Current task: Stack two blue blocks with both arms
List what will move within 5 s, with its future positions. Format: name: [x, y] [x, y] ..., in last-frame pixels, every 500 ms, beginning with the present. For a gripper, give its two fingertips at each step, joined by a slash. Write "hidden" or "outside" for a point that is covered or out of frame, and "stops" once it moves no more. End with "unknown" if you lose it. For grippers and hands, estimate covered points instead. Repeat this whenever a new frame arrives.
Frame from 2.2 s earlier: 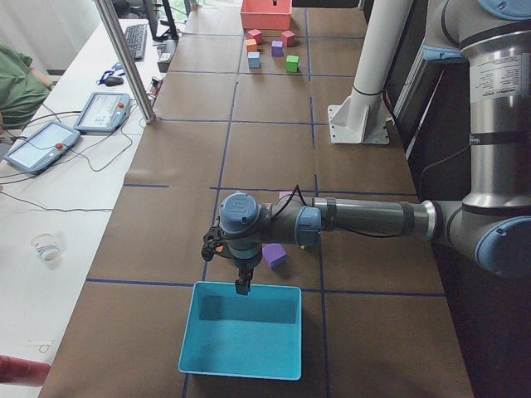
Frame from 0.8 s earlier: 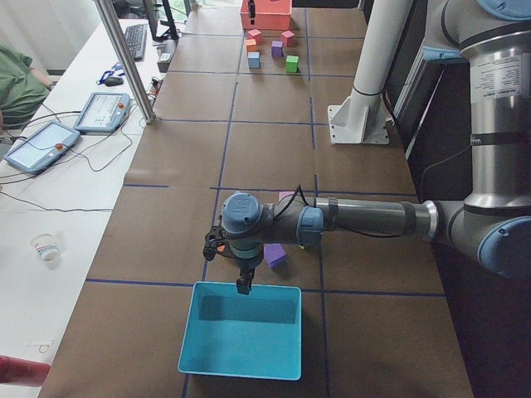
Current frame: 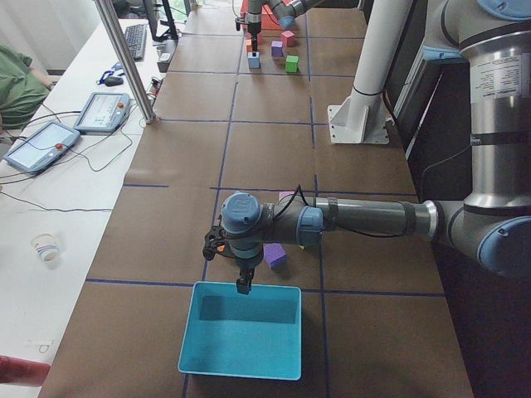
light blue block: [254, 60] [254, 60] [254, 60] [251, 78] [246, 101] [248, 112] [250, 119] stops
robot's left gripper: [249, 288]/[256, 259] [249, 288]/[256, 259] [249, 288]/[256, 259] [249, 288]/[256, 259] [248, 287]/[256, 258] [248, 287]/[256, 258] [248, 287]/[256, 258] [248, 286]/[256, 257] [242, 277]/[252, 249] [223, 260]/[236, 234] [215, 245]/[230, 220]
robot's right gripper: [253, 54]/[252, 45] [256, 60]/[255, 51] [257, 64]/[255, 55] [250, 71]/[249, 66] [247, 101]/[248, 95] [252, 121]/[253, 114] [251, 123]/[253, 112] [244, 114]/[247, 102] [234, 77]/[235, 67] [240, 37]/[237, 28] [262, 7]/outside

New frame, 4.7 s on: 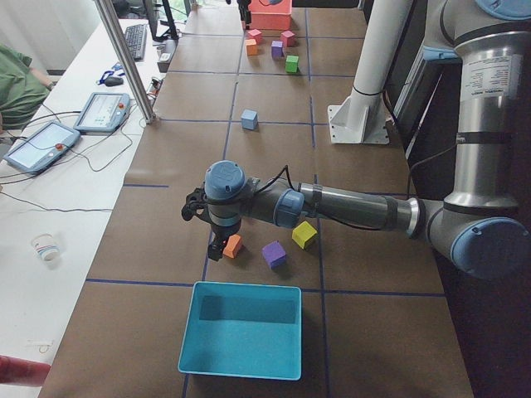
light blue block: hidden hidden hidden [241, 205] [241, 205] [241, 204] [237, 182] [236, 161] [241, 139] [245, 118] [247, 109]
robot's left gripper: [219, 254]/[233, 228] [212, 230]/[230, 208] [222, 211]/[241, 195] [235, 210]/[251, 195] [235, 211]/[249, 195] [235, 209]/[246, 194] [235, 197]/[243, 187] [232, 157]/[237, 148] [244, 120]/[247, 112] [246, 113]/[249, 105] [246, 113]/[249, 105]
robot's right gripper: [249, 23]/[244, 15] [272, 2]/outside [277, 1]/outside stops

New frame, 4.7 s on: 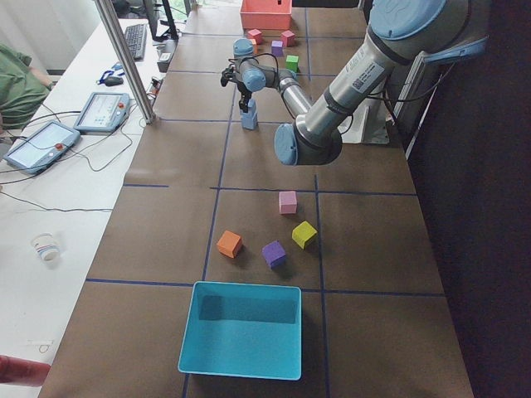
robot's left gripper: [246, 112]/[249, 104] [246, 113]/[249, 105] [245, 116]/[250, 102] [244, 106]/[250, 92] [226, 131]/[238, 117] [210, 209]/[223, 187] [232, 270]/[240, 242] [251, 290]/[256, 260] [255, 293]/[259, 263] stops

